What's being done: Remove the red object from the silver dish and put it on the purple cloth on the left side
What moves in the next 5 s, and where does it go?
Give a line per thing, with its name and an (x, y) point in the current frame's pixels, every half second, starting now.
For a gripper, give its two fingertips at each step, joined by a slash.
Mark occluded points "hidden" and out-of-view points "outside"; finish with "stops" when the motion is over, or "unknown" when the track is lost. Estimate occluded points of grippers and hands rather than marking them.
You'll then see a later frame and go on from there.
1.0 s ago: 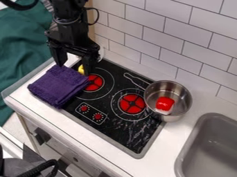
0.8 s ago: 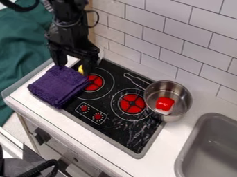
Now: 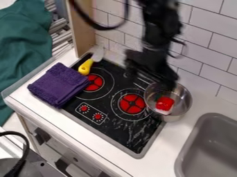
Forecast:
red and white toy sushi: (164, 105) (164, 105) (164, 105) (159, 101) (134, 76) (82, 61) (60, 60) (59, 61) (56, 67) (54, 73) (54, 73)
black robot gripper: (130, 79)/(158, 92) (146, 96)/(173, 111) (146, 104)/(171, 119) (147, 103)/(166, 113) (124, 79)/(142, 85) (74, 64)/(91, 68) (51, 63)/(65, 69) (48, 64)/(58, 71) (38, 63)/(53, 72) (35, 59)/(58, 69) (56, 51)/(82, 62)

